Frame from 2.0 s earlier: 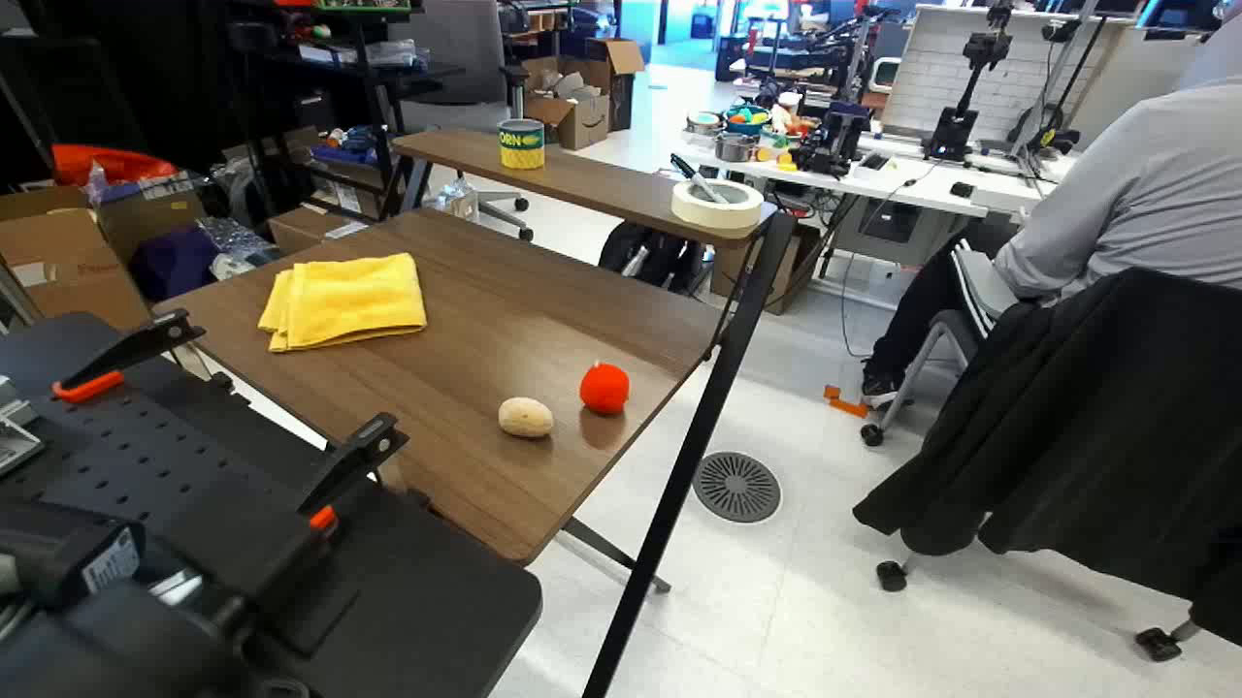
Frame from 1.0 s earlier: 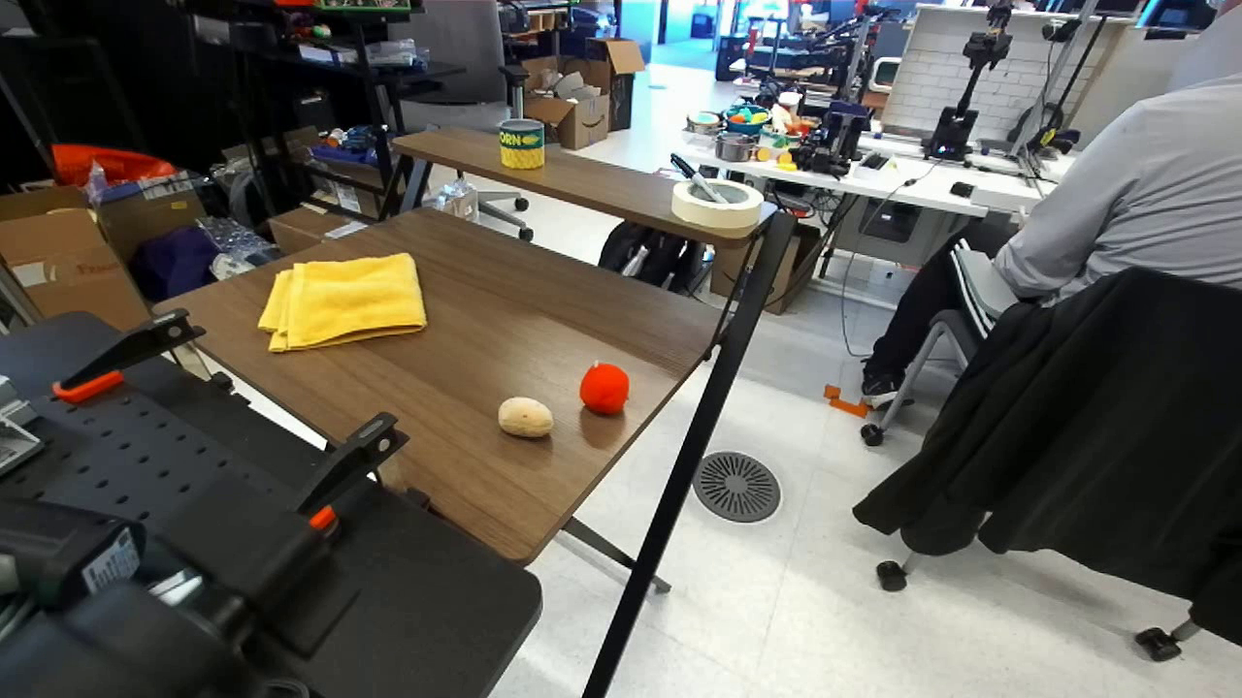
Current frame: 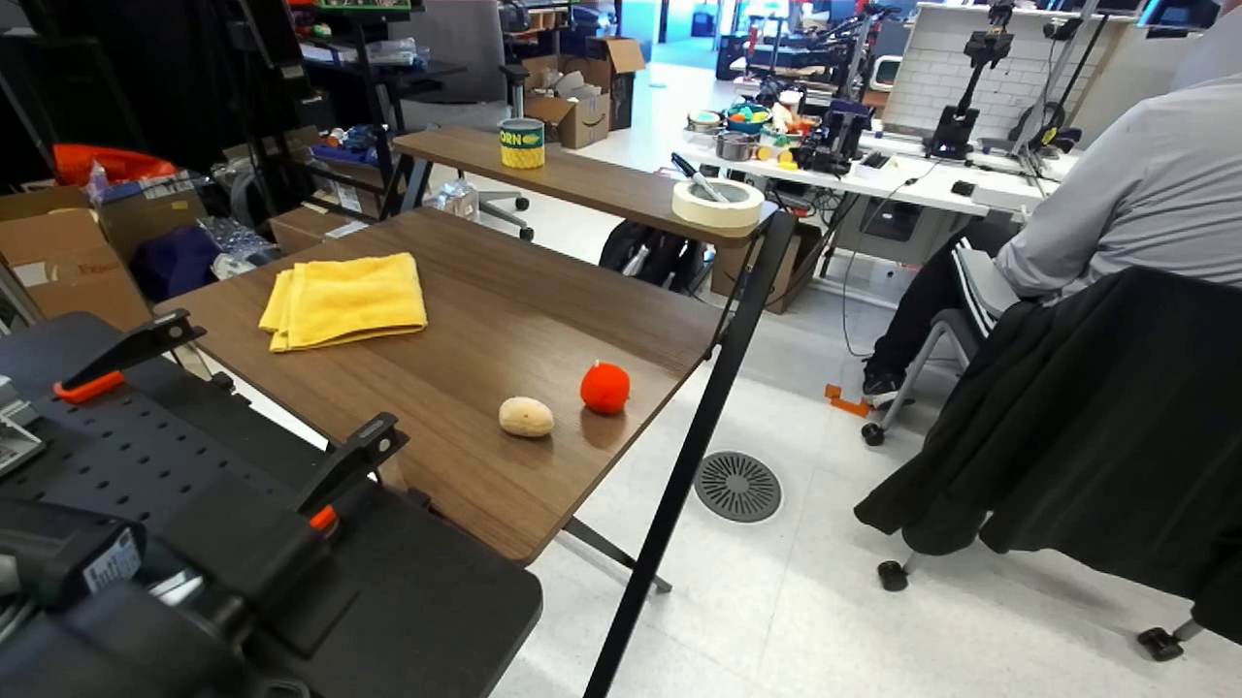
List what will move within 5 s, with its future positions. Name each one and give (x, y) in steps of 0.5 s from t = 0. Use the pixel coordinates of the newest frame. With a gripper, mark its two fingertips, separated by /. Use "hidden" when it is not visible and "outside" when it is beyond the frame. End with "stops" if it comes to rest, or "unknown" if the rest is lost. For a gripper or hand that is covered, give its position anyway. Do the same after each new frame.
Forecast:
yellow cloth: (345, 301) (345, 301) (345, 301) (345, 301) (345, 301) (345, 301) (345, 294) (346, 286) (351, 287) (349, 285) (375, 285)
gripper: (306, 98)/(289, 59) (352, 180)/(345, 143) (355, 199)/(349, 163) (353, 287)/(356, 256) (358, 299)/(361, 268) (354, 288)/(358, 257) (341, 300)/(355, 275) (351, 282)/(366, 255) (351, 262)/(365, 233) (349, 301)/(364, 269) (355, 308)/(369, 274)

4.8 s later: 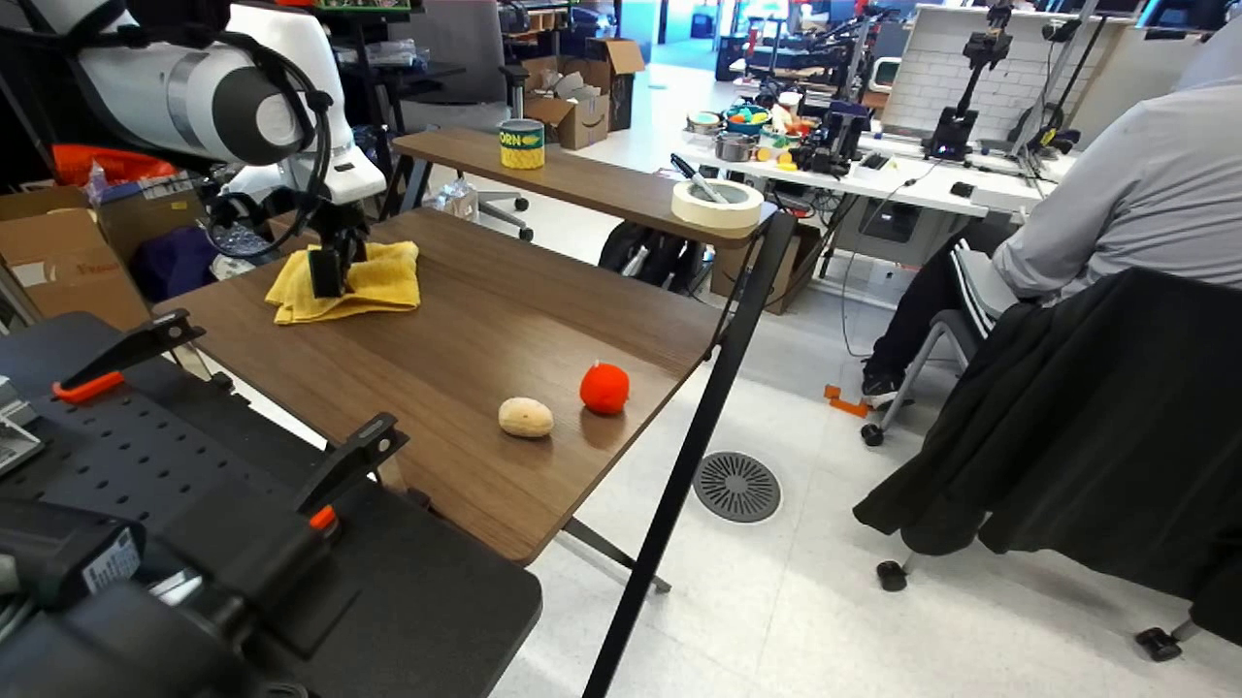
yellow cloth: (345, 281) (420, 290) (423, 287) (421, 283) (411, 279) (397, 285) (401, 300) (397, 307) (392, 309) (385, 314) (370, 322)
gripper: (349, 308)/(363, 274) (418, 324)/(440, 289) (541, 347)/(574, 312) (526, 337)/(560, 304) (407, 310)/(427, 273) (389, 314)/(414, 276) (394, 328)/(437, 294) (381, 337)/(422, 305) (389, 338)/(414, 307) (390, 342)/(405, 311) (388, 349)/(378, 322)

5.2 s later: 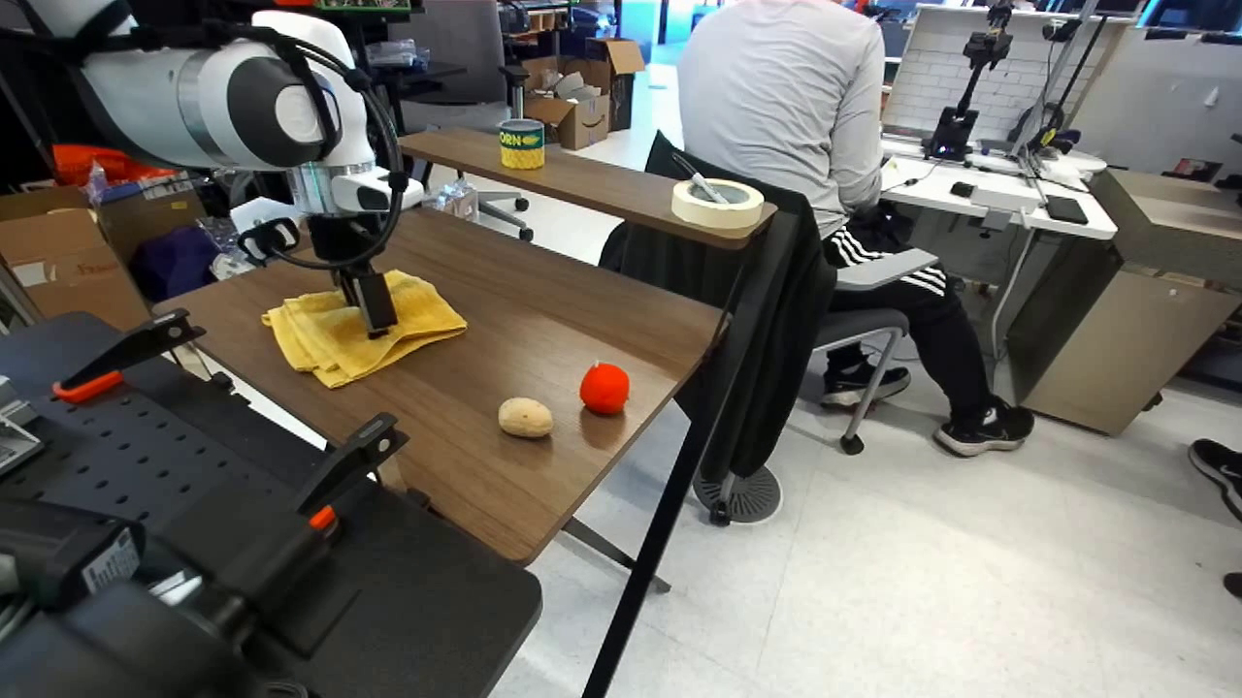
yellow cloth: (361, 326) (354, 326) (393, 331) (436, 337) (375, 336) (312, 317) (357, 324) (418, 334) (391, 314) (340, 300) (346, 316)
gripper: (384, 351)/(363, 327) (381, 349)/(351, 328) (472, 357)/(459, 322) (503, 373)/(492, 334) (387, 369)/(360, 337) (322, 337)/(282, 317) (387, 350)/(356, 326) (459, 377)/(441, 344) (411, 342)/(389, 309) (347, 318)/(321, 289) (360, 325)/(329, 297)

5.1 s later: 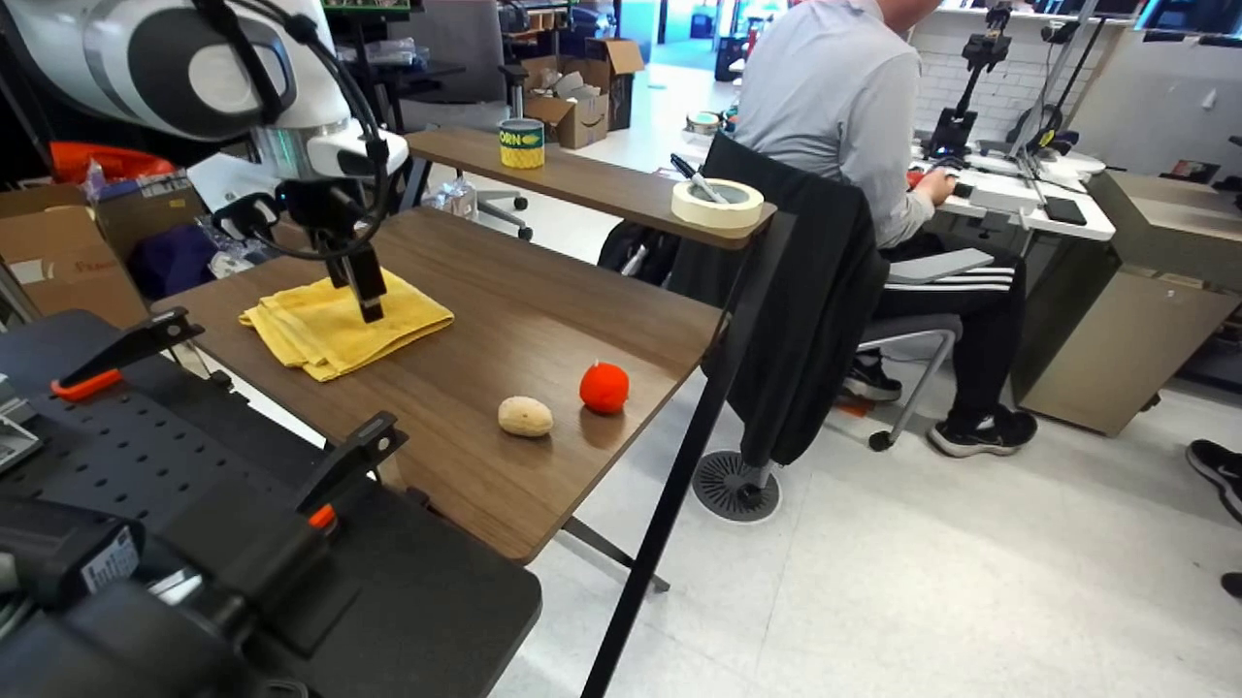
gripper: (373, 319)/(344, 289) (449, 289)/(432, 242) (480, 288)/(472, 235) (563, 292)/(552, 239) (664, 330)/(649, 278) (658, 371)/(643, 321) (642, 384)/(622, 340) (641, 362)/(620, 318) (637, 368)/(615, 325) (637, 431)/(613, 386) (644, 427)/(617, 380)

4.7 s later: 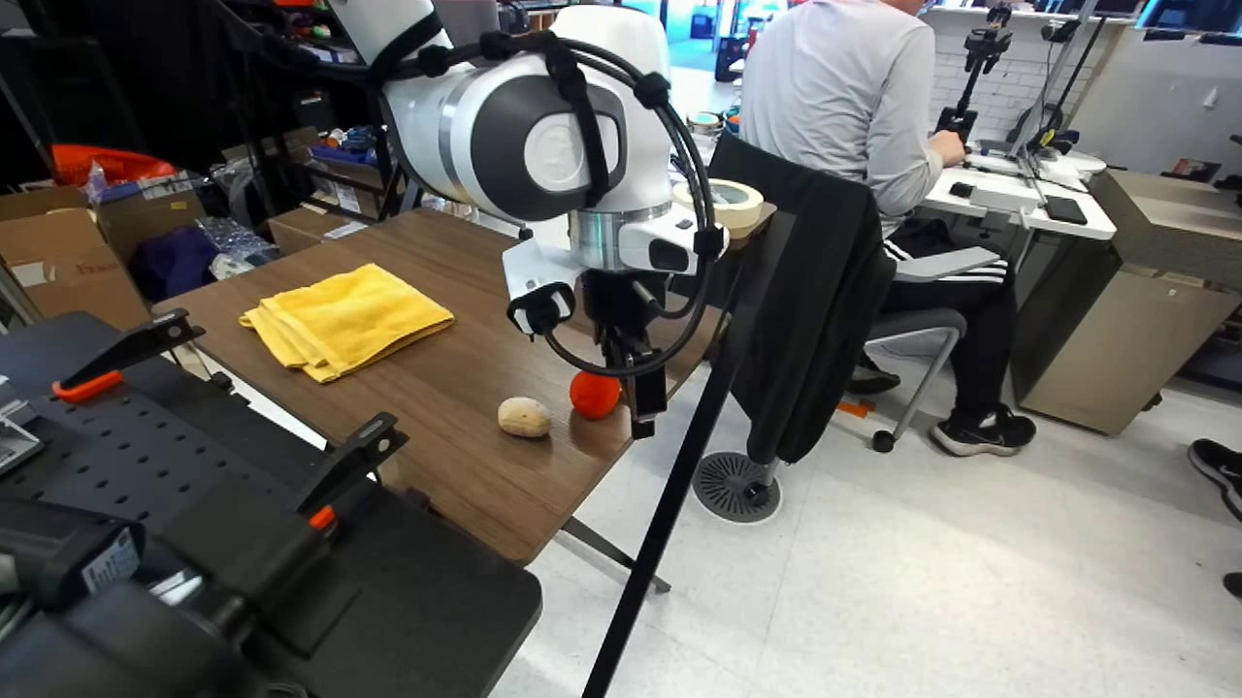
red plush radish with green stem: (596, 392) (593, 394) (593, 392) (596, 383) (574, 322) (500, 213) (456, 186) (470, 236) (463, 243) (456, 251) (438, 233)
gripper: (644, 436)/(619, 389) (628, 428)/(601, 381) (603, 439)/(576, 392) (597, 422)/(584, 400) (587, 361)/(580, 350) (497, 217)/(490, 208) (442, 190)/(435, 181) (505, 295)/(494, 288) (552, 376)/(539, 369) (490, 312)/(479, 306) (450, 250)/(439, 244)

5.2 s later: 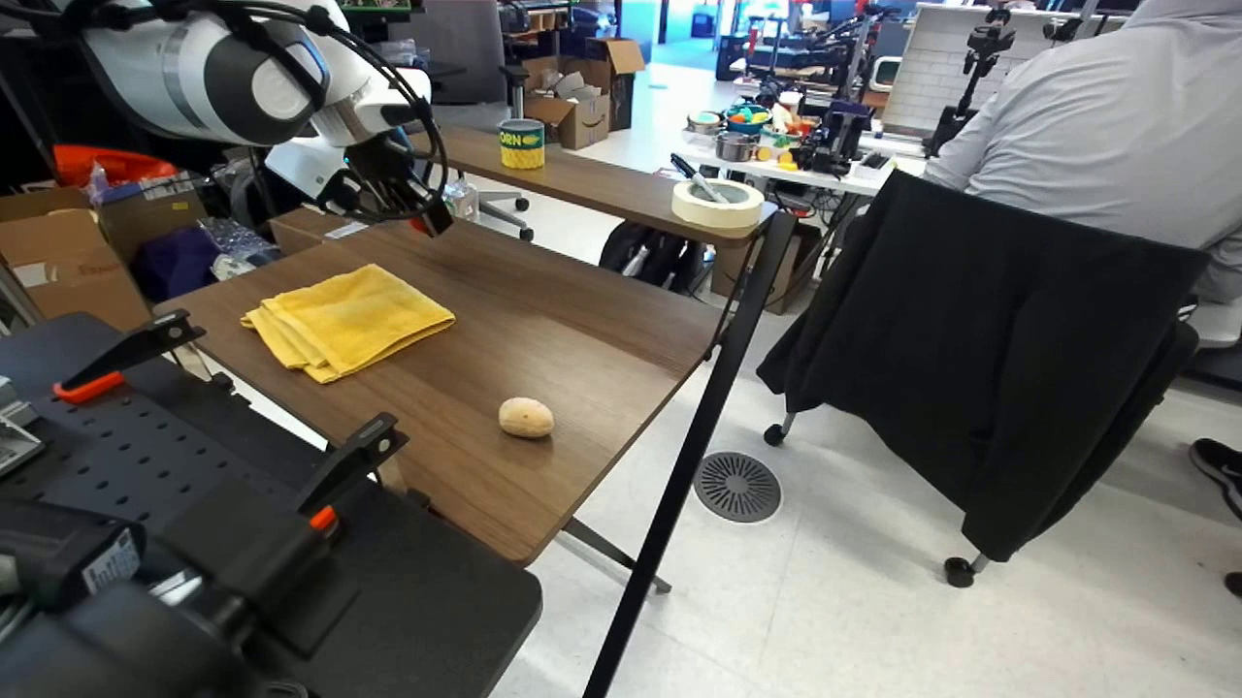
yellow cloth: (347, 320) (347, 320) (347, 320) (347, 320) (347, 320) (347, 320) (347, 320) (347, 320) (347, 320) (350, 320) (411, 326)
red plush radish with green stem: (427, 217) (406, 208) (411, 239) (408, 239) (404, 239) (402, 240) (403, 240) (405, 240) (406, 240) (406, 240) hidden
gripper: (439, 236)/(429, 230) (421, 226)/(408, 218) (433, 231)/(403, 214) (477, 230)/(440, 223) (486, 234)/(447, 230) (448, 276)/(407, 268) (397, 275)/(355, 257) (390, 307)/(349, 289) (382, 309)/(341, 288) (359, 334)/(320, 309) (447, 352)/(422, 318)

